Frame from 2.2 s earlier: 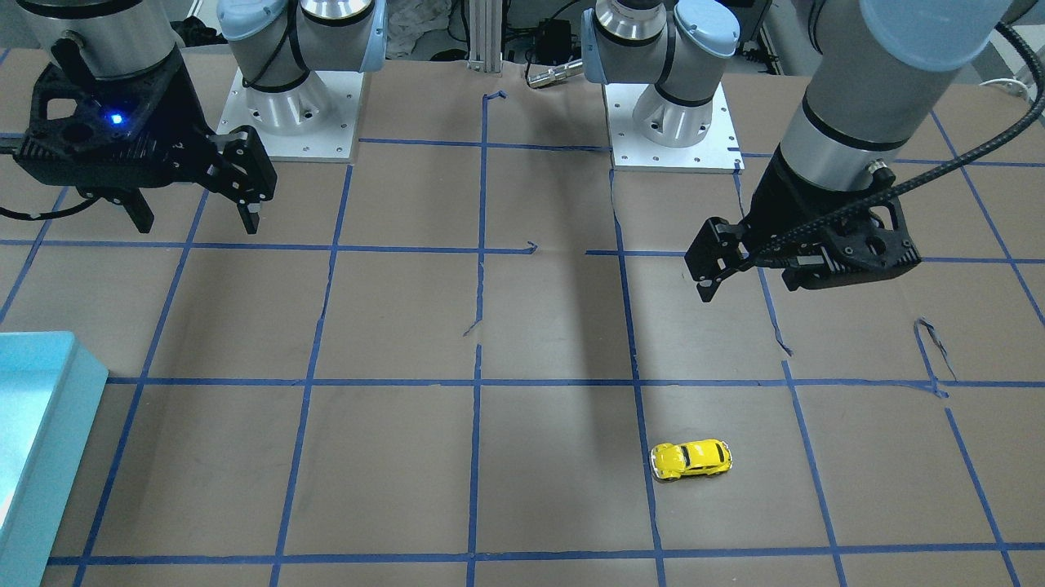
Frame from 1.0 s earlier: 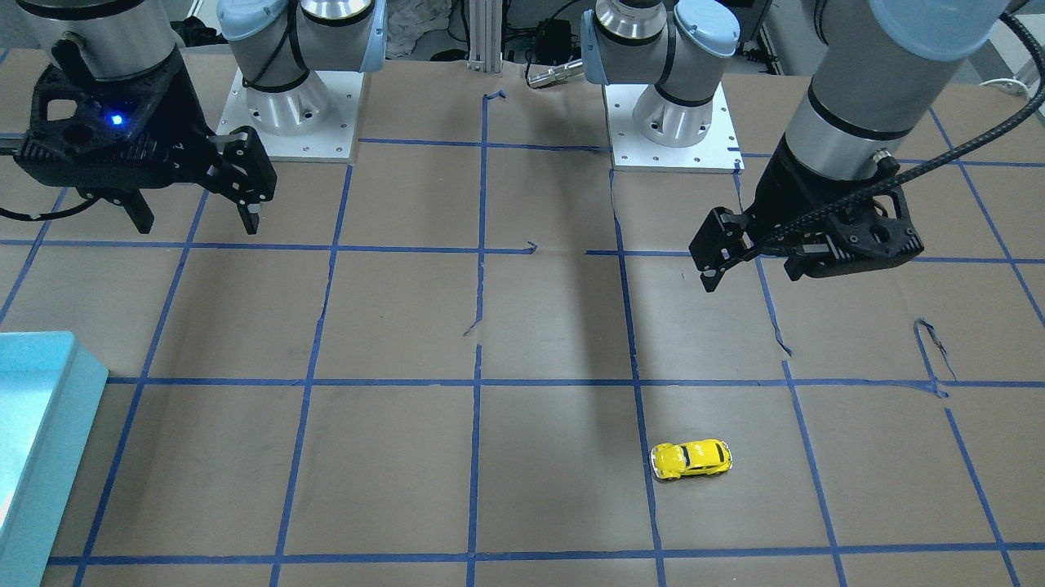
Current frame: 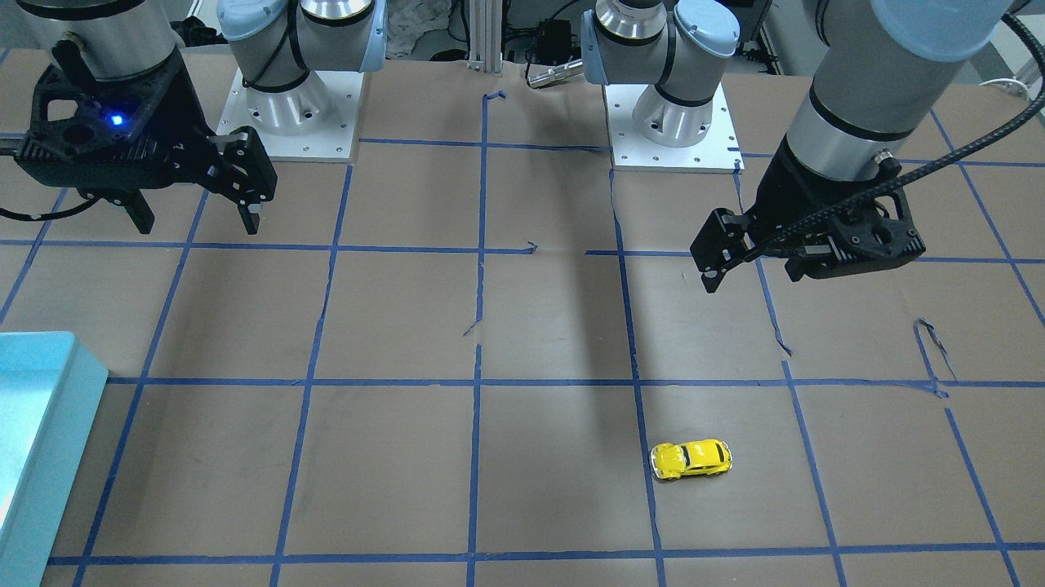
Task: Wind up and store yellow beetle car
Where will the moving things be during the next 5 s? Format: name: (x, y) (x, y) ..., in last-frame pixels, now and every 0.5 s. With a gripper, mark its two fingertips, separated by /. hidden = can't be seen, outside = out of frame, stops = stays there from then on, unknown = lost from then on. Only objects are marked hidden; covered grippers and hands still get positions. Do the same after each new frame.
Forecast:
yellow beetle toy car: (691, 460) (691, 460) (691, 460) (691, 460) (691, 460) (691, 460) (689, 462) (688, 466) (686, 469) (653, 470) (640, 471)
robot's left gripper: (786, 275)/(709, 286) (786, 275)/(710, 287) (786, 286)/(713, 303) (774, 325)/(739, 376) (741, 379)/(744, 443) (715, 410)/(725, 472) (702, 421)/(714, 482) (696, 424)/(709, 482) (695, 450)/(702, 479) (663, 457)/(670, 487) (635, 456)/(638, 486)

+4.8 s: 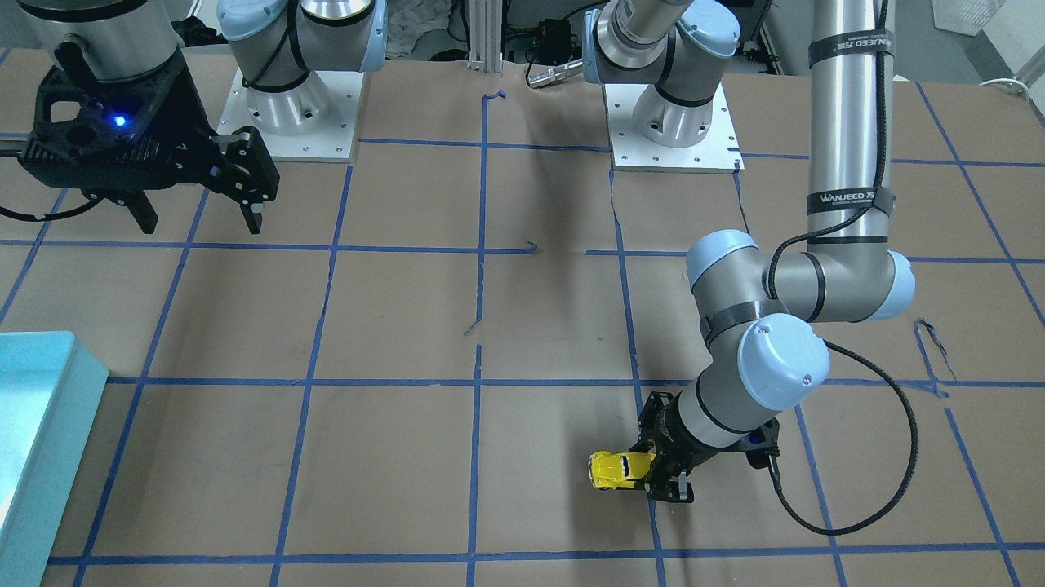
yellow beetle toy car: (629, 470) (658, 473) (687, 477) (716, 481) (761, 477) (805, 472) (628, 445) (391, 412) (270, 388) (165, 366) (160, 365)
robot's left gripper: (637, 455)/(642, 484) (641, 459)/(644, 489) (680, 466)/(685, 496) (721, 467)/(727, 496) (767, 465)/(772, 494) (815, 459)/(822, 487) (822, 445)/(836, 497) (833, 443)/(849, 505) (857, 417)/(833, 477) (911, 338)/(845, 378) (879, 304)/(794, 326)
robot's right gripper: (255, 227)/(159, 227) (255, 227)/(159, 227) (255, 227)/(159, 227) (255, 226)/(159, 227) (256, 226)/(160, 227) (256, 226)/(160, 226) (256, 226)/(160, 226) (256, 226)/(160, 227) (256, 226)/(160, 226) (248, 241)/(152, 247) (167, 288)/(82, 327)

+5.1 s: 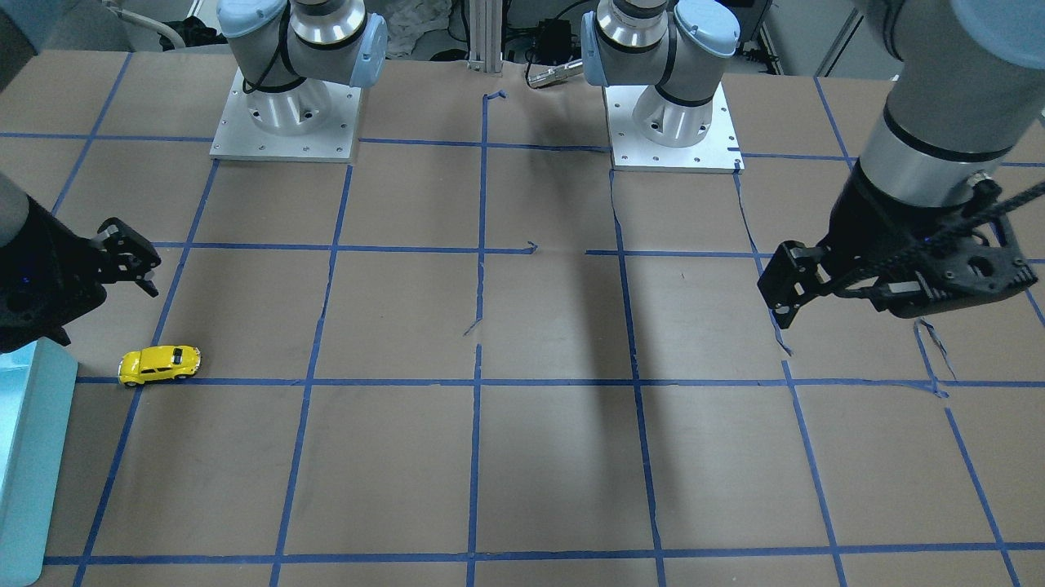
yellow beetle toy car: (160, 365) (160, 365) (160, 365) (160, 365) (160, 365) hidden hidden hidden hidden (2, 457) (2, 457)
robot's left gripper: (870, 304)/(783, 321) (845, 295)/(755, 299) (820, 276)/(733, 276) (788, 274)/(704, 272) (777, 268)/(694, 263) (775, 272)/(694, 268) (763, 263)/(684, 259) stops
robot's right gripper: (155, 291)/(74, 335) (136, 317)/(93, 380) (170, 337)/(149, 395) (170, 338)/(158, 387) (168, 344)/(160, 379) (130, 345)/(119, 373) outside outside outside outside (49, 309)/outside

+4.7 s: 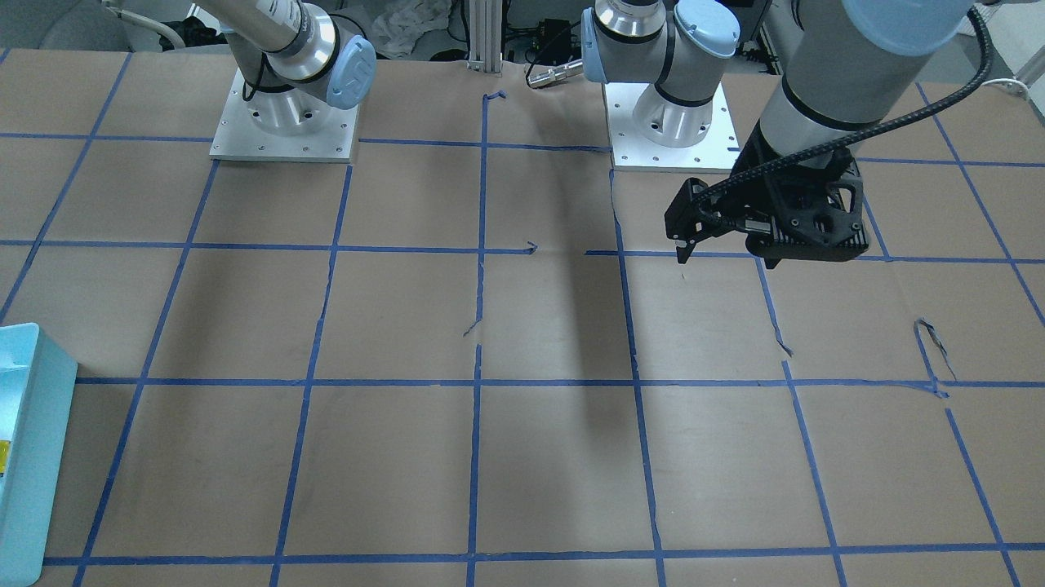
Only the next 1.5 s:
robot's right gripper: outside (112, 283)/(41, 345) (281, 230)/(192, 248) (320, 221)/(232, 218)

